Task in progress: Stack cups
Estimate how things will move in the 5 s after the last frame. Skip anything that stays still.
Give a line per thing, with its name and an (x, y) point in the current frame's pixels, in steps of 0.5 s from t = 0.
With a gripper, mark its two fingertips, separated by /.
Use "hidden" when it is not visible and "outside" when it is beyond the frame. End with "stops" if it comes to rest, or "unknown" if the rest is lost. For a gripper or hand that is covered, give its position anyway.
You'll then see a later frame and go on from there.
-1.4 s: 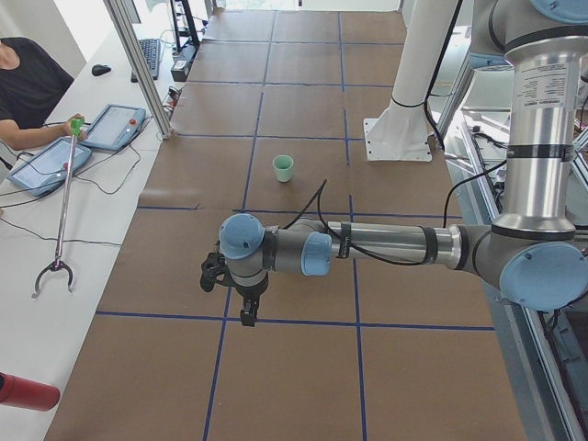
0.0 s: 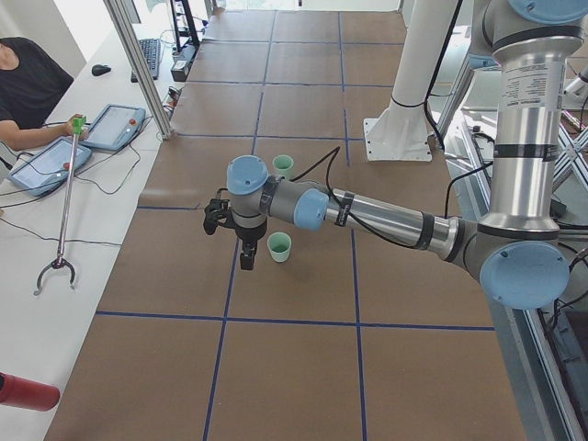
light green cup: (279, 247) (279, 247) (279, 247) (279, 247) (279, 247) (280, 245) (283, 229) (284, 208) (277, 167) (278, 155) (280, 148)
black robot gripper: (246, 269)/(248, 260) (255, 269)/(256, 259) (263, 269)/(264, 257) (270, 268)/(271, 256) (273, 265)/(274, 255) (276, 261)/(277, 252) (280, 241)/(281, 233) (283, 216)/(283, 210) (277, 174)/(277, 167) (279, 161)/(277, 155) (281, 155)/(278, 149)

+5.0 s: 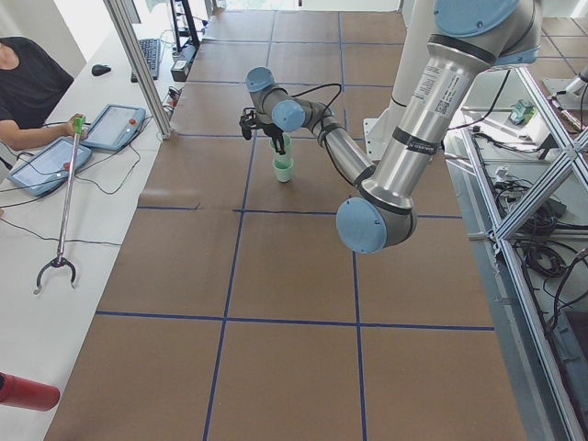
light green cup: (280, 148) (282, 157) (283, 164) (283, 164) (283, 164) hidden (283, 164) stops
black robot gripper: (281, 154)/(278, 149) (281, 156)/(278, 151) (280, 158)/(277, 153) (272, 160)/(269, 154) (260, 171)/(259, 163) (236, 216)/(238, 209) (230, 287)/(235, 281) (240, 320)/(244, 313) (253, 338)/(256, 331) stops

